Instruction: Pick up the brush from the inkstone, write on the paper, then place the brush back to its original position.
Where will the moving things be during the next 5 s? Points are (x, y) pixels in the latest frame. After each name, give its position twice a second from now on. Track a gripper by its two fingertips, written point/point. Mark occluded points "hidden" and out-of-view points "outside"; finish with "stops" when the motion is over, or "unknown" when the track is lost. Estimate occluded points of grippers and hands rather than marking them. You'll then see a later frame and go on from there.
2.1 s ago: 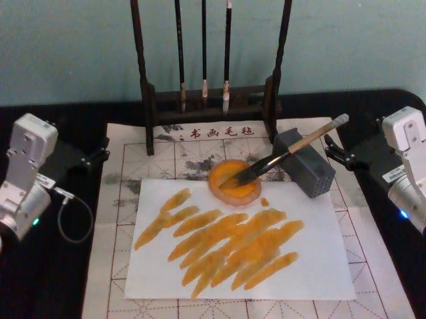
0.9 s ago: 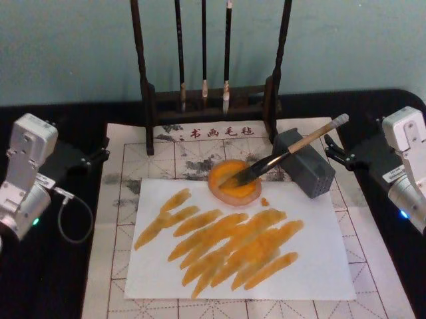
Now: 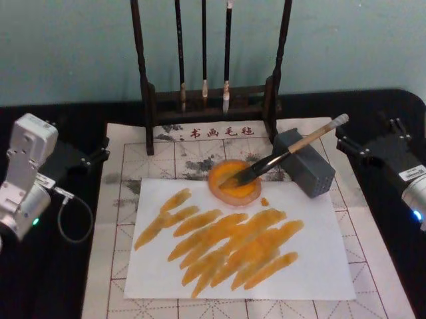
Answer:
robot's right gripper: (340, 128)/(380, 113) (335, 130)/(366, 129) (334, 127)/(355, 136) (326, 118)/(342, 134) (322, 115)/(334, 133) (323, 115)/(334, 134) (323, 115)/(335, 134) (324, 117)/(333, 131) (327, 122)/(331, 128) stops

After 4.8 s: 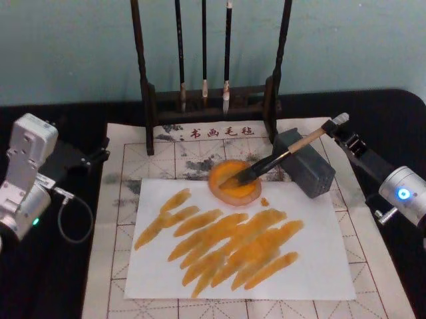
large calligraphy brush with wooden handle: (283, 154) (287, 148) (296, 138) (313, 132) (317, 144) (321, 156) (318, 167) (315, 179) (313, 191) (311, 202) (310, 211)
robot's right gripper: (328, 123)/(331, 127) (333, 117)/(335, 121) (344, 109)/(345, 113) (364, 102)/(365, 106) (373, 102)/(374, 106) (366, 114)/(368, 117) (358, 126)/(360, 127) (353, 133)/(355, 134) (348, 142)/(350, 143) (345, 151)/(346, 151) (342, 159)/(343, 158)

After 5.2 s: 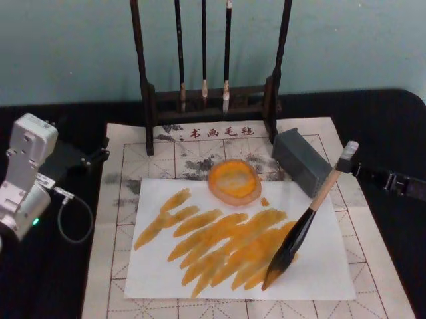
large calligraphy brush with wooden handle: (309, 215) (310, 214) (320, 203) (323, 183) (326, 163) (321, 147) (306, 142) (296, 142) (290, 144) (285, 148) (283, 152)
robot's right gripper: (340, 162)/(341, 161) (342, 161)/(343, 161) (353, 153)/(354, 154) (363, 144)/(365, 144) (373, 125)/(374, 126) (370, 107)/(371, 110) (352, 109)/(353, 112) (343, 110)/(345, 114) (338, 112)/(340, 116) (330, 117)/(332, 121) (328, 122)/(330, 126)

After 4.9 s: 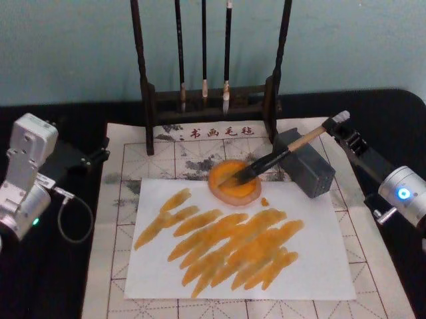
robot's right gripper: (329, 121)/(331, 125) (328, 124)/(330, 128) (328, 126)/(330, 130) (328, 125)/(330, 129) (326, 122)/(330, 131) (323, 117)/(333, 136) (323, 115)/(334, 135) (332, 121)/(353, 131) (322, 139)/(353, 136) stops

